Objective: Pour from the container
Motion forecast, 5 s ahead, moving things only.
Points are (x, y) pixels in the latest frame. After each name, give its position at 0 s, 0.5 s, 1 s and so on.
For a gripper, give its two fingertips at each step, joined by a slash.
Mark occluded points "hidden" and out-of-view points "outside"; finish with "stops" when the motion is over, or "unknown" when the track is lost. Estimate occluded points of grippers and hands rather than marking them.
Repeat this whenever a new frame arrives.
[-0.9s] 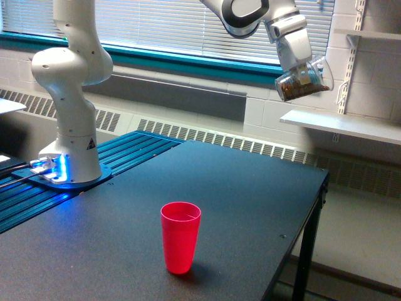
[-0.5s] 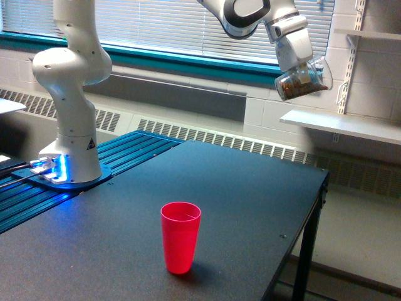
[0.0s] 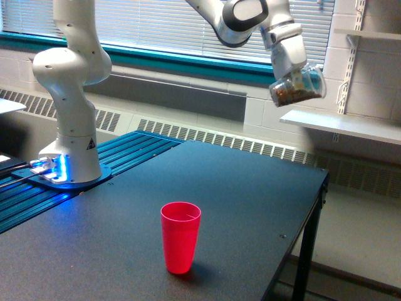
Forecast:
clear plastic container: (298, 85) (286, 95) (266, 102) (245, 111) (227, 118) (210, 124) (195, 131) (181, 138) (167, 146) (155, 156) (151, 163)
pile of brown almonds: (294, 96) (283, 106) (262, 113) (240, 121) (222, 126) (204, 132) (190, 138) (176, 145) (164, 153) (152, 162) (148, 169)
gripper: (297, 89)/(296, 89) (284, 100)/(284, 100) (267, 106)/(267, 107) (245, 115)/(245, 115) (229, 120)/(230, 120) (207, 127)/(209, 127) (192, 131)/(194, 131) (177, 138)/(179, 138) (162, 147)/(165, 148) (150, 156)/(153, 157) (142, 163)/(145, 163)

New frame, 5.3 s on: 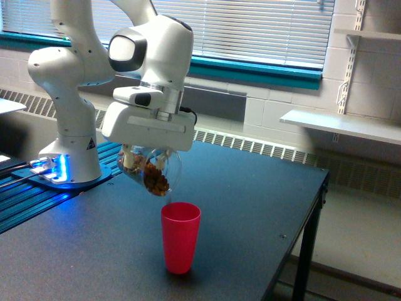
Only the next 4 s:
clear plastic container: (150, 168) (155, 172) (162, 174) (163, 172) (164, 171) (165, 171) (166, 169) (167, 167) (168, 165)
pile of brown almonds: (147, 173) (153, 177) (160, 179) (161, 179) (164, 182) (168, 185) (170, 187) hidden hidden
single brown almond: (168, 200) (160, 273) (184, 293) stops
gripper: (142, 166)/(146, 166) (147, 169)/(150, 169) (154, 170)/(157, 170) (155, 168)/(158, 168) (154, 168)/(157, 168) (155, 168)/(158, 169) (160, 166)/(163, 166) (160, 164)/(162, 164) (160, 162)/(163, 163)

